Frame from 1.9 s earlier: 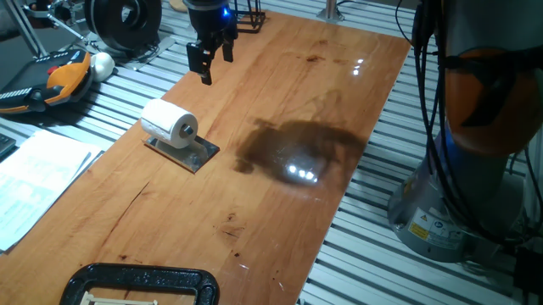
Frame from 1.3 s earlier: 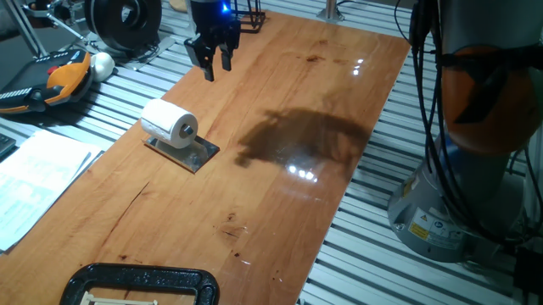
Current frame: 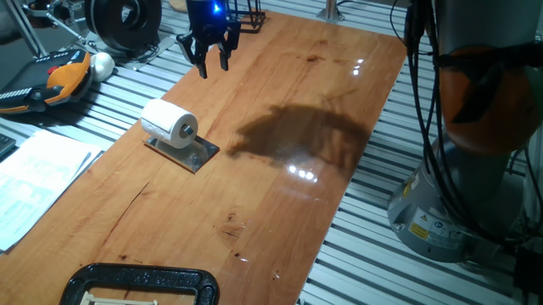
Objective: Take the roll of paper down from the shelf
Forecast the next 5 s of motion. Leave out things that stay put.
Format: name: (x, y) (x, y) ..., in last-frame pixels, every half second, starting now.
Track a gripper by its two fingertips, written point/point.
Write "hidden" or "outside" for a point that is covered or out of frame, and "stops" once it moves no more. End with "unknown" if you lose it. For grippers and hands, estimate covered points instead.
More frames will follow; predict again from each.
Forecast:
gripper: (206, 74)/(224, 68) (206, 75)/(224, 68) (206, 76)/(224, 67) (206, 76)/(223, 68) (194, 79)/(220, 68) (178, 89)/(202, 76) (170, 99)/(193, 85) (166, 106)/(189, 92) (166, 111)/(188, 97) stops

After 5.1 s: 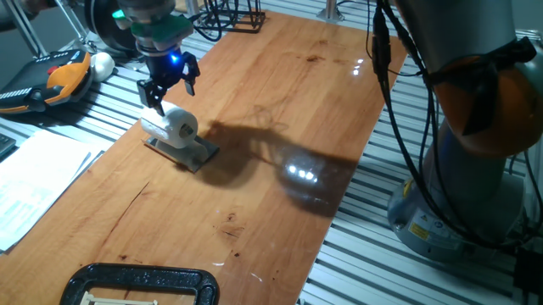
white paper roll: (170, 124) (170, 124) (170, 124) (169, 125) (169, 127) (171, 127) (176, 130) (183, 134) stops
gripper: (160, 113)/(188, 94) (152, 118)/(180, 100) (150, 123)/(178, 105) (153, 130)/(180, 112) (158, 133)/(178, 117) (161, 130)/(178, 117) (169, 134)/(186, 121) (173, 137)/(190, 124) stops

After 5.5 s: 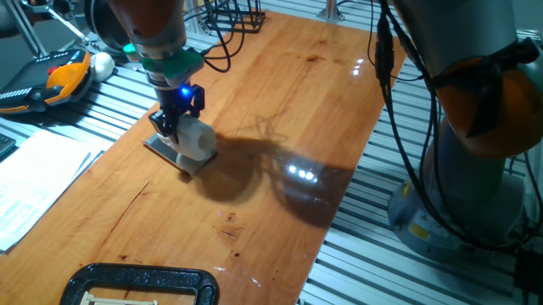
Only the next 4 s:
white paper roll: (188, 137) (196, 144) (203, 148) (205, 150) (208, 151) (209, 152) (209, 152) (210, 153) (216, 159)
gripper: (178, 140)/(196, 127) (187, 148)/(204, 134) (192, 152)/(209, 138) (196, 153)/(213, 139) (198, 154)/(214, 140) (198, 155)/(214, 140) (198, 155)/(214, 140) (198, 155)/(214, 140) (207, 164)/(223, 148)

